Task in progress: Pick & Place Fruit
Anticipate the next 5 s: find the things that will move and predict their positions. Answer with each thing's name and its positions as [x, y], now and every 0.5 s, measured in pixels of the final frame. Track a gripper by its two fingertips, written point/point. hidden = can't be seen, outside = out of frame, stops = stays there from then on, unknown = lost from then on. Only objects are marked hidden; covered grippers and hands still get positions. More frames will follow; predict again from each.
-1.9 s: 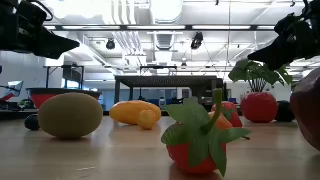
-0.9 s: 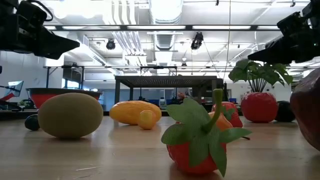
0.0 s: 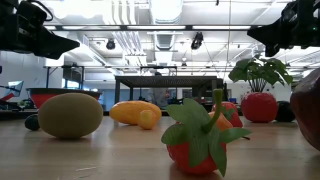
robot's left gripper: [79, 51]/[78, 51] [79, 51]/[78, 51] [79, 49]/[78, 49] [80, 24]/[79, 23] [83, 32]/[82, 29] [81, 34]/[75, 24] [55, 63]/[50, 60] [44, 81]/[35, 82] [47, 85]/[38, 89] [50, 91]/[41, 96] [46, 97]/[44, 99]
robot's right gripper: [246, 34]/[246, 34] [244, 33]/[244, 33] [227, 41]/[227, 41] [223, 45]/[223, 45] stops

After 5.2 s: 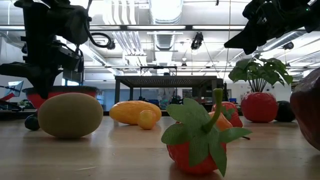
red bowl with black rim: [61, 102] [54, 98] [83, 55] [115, 40] [137, 39] [144, 57] [146, 60] [147, 64] stops
robot's left gripper: [46, 96]/[46, 97] [40, 88]/[39, 89] [75, 48]/[74, 48] [112, 21]/[112, 21] [129, 35]/[129, 35] [133, 54]/[132, 55] [134, 58]/[134, 59] [136, 60]/[135, 60] [137, 57]/[133, 59] [137, 31]/[134, 33] [119, 6]/[120, 4]

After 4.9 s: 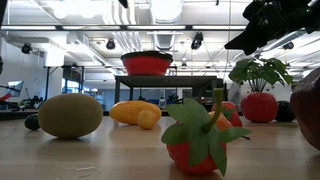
robot's left gripper: [124, 7]/[124, 5] [115, 15]/[116, 15] [109, 22]/[110, 18] [99, 18]/[97, 13] [99, 16]/[96, 10] [100, 19]/[95, 11] stops
robot's right gripper: [224, 48]/[224, 48] [224, 42]/[224, 42] [232, 60]/[232, 60] [293, 52]/[293, 52] outside outside outside outside outside outside outside

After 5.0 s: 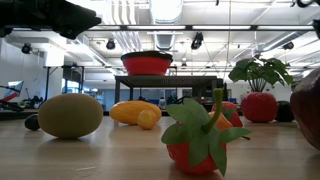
gray knife: hidden [293, 52] [236, 44] [208, 55] [192, 67] [193, 73] [195, 75] stops
robot's left gripper: [100, 20]/[95, 13] [100, 20]/[95, 13] [100, 20]/[95, 13] [100, 20]/[95, 13] [100, 20]/[95, 13] [100, 20]/[95, 13] [100, 20]/[95, 13] [100, 20]/[95, 13] [100, 20]/[95, 13] [100, 20]/[95, 13] [100, 34]/[96, 29]
robot's right gripper: outside [290, 54]/[290, 54] [227, 41]/[227, 42] [206, 59]/[207, 60] [187, 68]/[188, 68] [188, 78]/[188, 78] [189, 77]/[194, 78] [188, 50]/[193, 52] [205, 37]/[208, 39] [237, 41]/[238, 42] [248, 54]/[248, 54]

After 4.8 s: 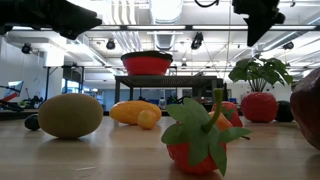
small red fruit: hidden hidden hidden hidden hidden hidden hidden hidden hidden [131, 36] [144, 27]
robot's left gripper: [101, 22]/[96, 15] [93, 40]/[89, 35] [87, 62]/[78, 61] [77, 84]/[65, 87] [71, 103]/[54, 108] [70, 114]/[52, 120] [68, 119]/[54, 124] [69, 117]/[55, 122] [95, 80]/[87, 86] [136, 11]/[137, 17] [152, 17]/[156, 19]
robot's right gripper: [249, 48]/[250, 48] [244, 63]/[244, 63] [240, 71]/[240, 71] stops

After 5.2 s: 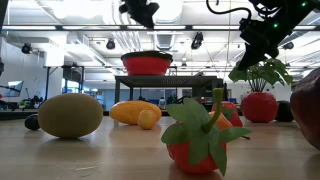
robot's left gripper: [147, 27]/[152, 28] [147, 50]/[152, 50] [149, 68]/[153, 69] [148, 68]/[153, 69] [149, 56]/[155, 57] [141, 35]/[146, 35] [127, 19]/[130, 18] [107, 10]/[108, 6] [67, 34]/[61, 32] [55, 67]/[54, 64] [44, 90]/[46, 88]

